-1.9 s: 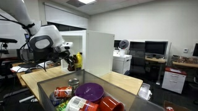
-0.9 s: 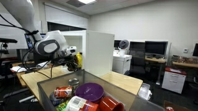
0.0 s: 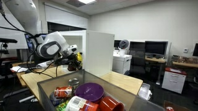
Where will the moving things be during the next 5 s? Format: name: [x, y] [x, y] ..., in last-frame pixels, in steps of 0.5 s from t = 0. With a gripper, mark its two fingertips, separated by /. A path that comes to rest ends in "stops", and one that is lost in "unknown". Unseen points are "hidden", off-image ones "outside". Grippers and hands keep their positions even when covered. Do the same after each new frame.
gripper: [80, 70]/[80, 70] [75, 70]/[74, 70] [77, 65]/[75, 65] [77, 65]/[75, 65] [82, 61]/[76, 60] [82, 60]/[78, 60] [81, 61]/[80, 61] [80, 61]/[79, 61] [79, 63]/[79, 63] [82, 64]/[81, 64] [82, 64]/[82, 64]

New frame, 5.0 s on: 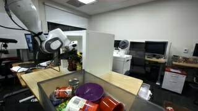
gripper: [82, 64]/[82, 64] [82, 64]/[82, 64] [81, 64]/[81, 64] [81, 64]/[81, 64] [81, 64]/[80, 64] [79, 64]/[79, 64] [79, 65]/[79, 64] [78, 65]/[78, 65] [77, 64]/[77, 64] [76, 66]/[76, 66] [77, 68]/[77, 68]

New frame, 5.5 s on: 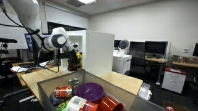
gripper: [79, 68]/[79, 68] [77, 67]/[77, 67] [77, 65]/[76, 65] [76, 62]/[76, 62] [71, 60]/[70, 60] [68, 54]/[68, 54] [62, 51]/[62, 51] [57, 48]/[53, 47] [52, 46]/[46, 44] stops

